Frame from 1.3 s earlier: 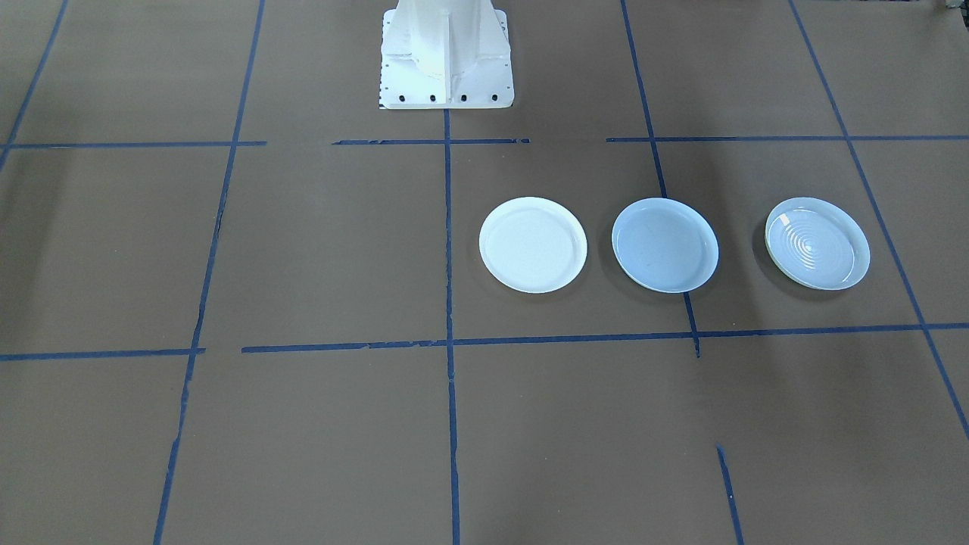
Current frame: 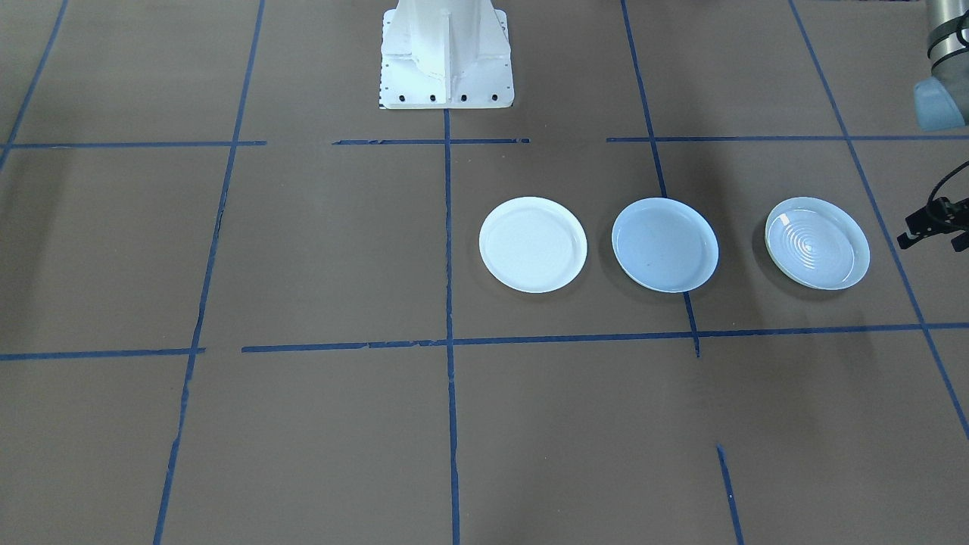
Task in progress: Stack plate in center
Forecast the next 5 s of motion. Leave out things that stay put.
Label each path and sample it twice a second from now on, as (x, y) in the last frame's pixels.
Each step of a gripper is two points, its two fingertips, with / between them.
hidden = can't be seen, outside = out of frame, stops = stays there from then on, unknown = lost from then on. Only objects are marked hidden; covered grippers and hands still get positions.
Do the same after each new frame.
light blue plate: (818, 244) (818, 244) (818, 244) (816, 244) (812, 244) (807, 245) (802, 240) (795, 232) (789, 223) (730, 228) (671, 233)
black robot gripper: (901, 245)/(908, 223) (877, 247)/(884, 227) (852, 249)/(860, 232) (837, 249)/(844, 236) (842, 246)/(847, 240) (846, 243)/(850, 244) (845, 236)/(848, 239) (841, 225)/(845, 229) (838, 214)/(841, 219) (778, 217)/(781, 222) (717, 221)/(721, 225)

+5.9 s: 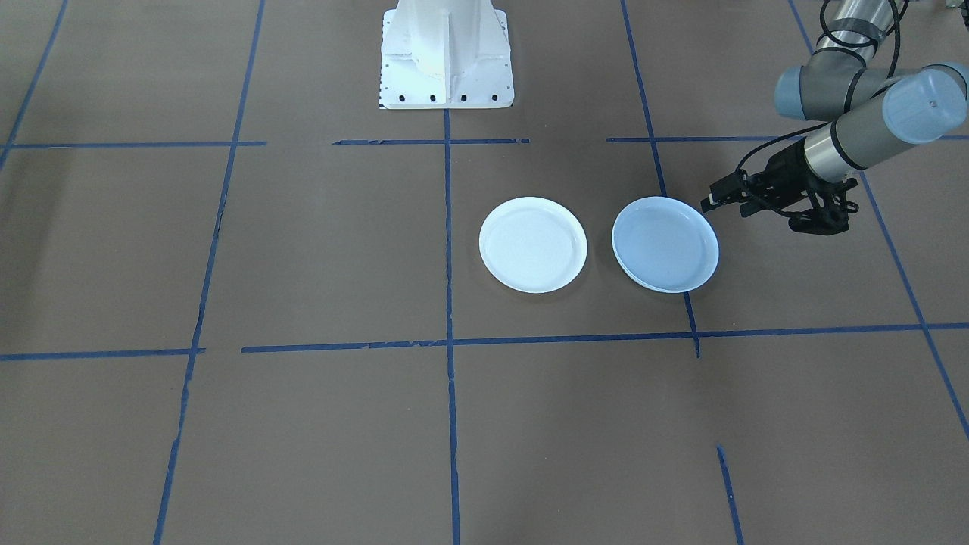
white plate: (533, 244) (533, 244) (533, 244) (533, 244) (532, 244) (531, 245) (530, 245) (528, 244) (558, 242) (599, 240) (640, 238)
black robot gripper: (706, 206)/(713, 191) (653, 207)/(657, 189) (601, 207)/(602, 188) (568, 216)/(570, 196) (563, 222)/(565, 208) (565, 226)/(568, 221) (567, 231)/(570, 234) (574, 234)/(577, 238) (608, 233)/(611, 238) (652, 231)/(655, 235) (695, 229)/(698, 234)

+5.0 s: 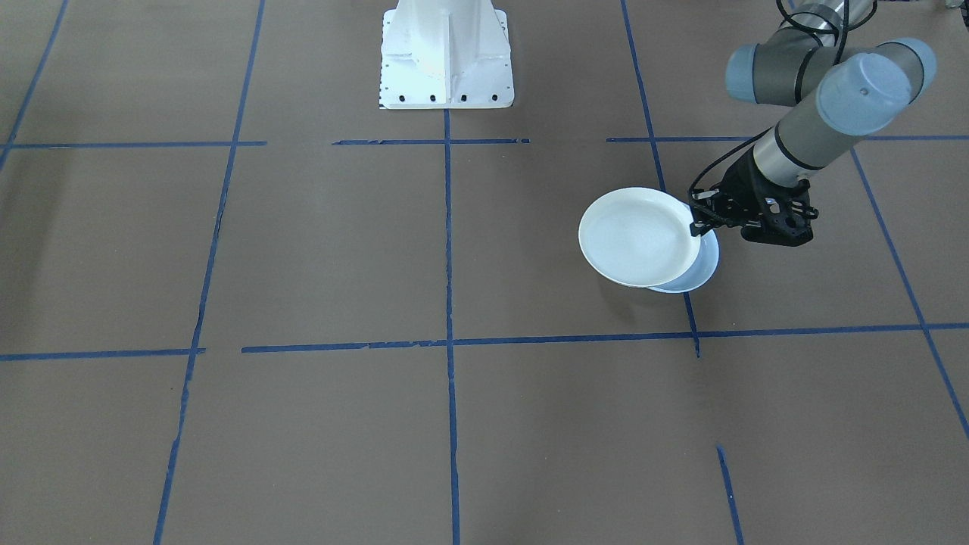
white plate: (639, 238) (667, 248) (674, 240) (675, 235) (669, 241) stops
black robot gripper: (693, 229)/(697, 233) (720, 238)/(723, 243) (727, 231)/(730, 236) (737, 228)/(740, 228) (759, 237)/(763, 222) (821, 239)/(825, 214) (934, 233)/(936, 206) outside outside outside outside

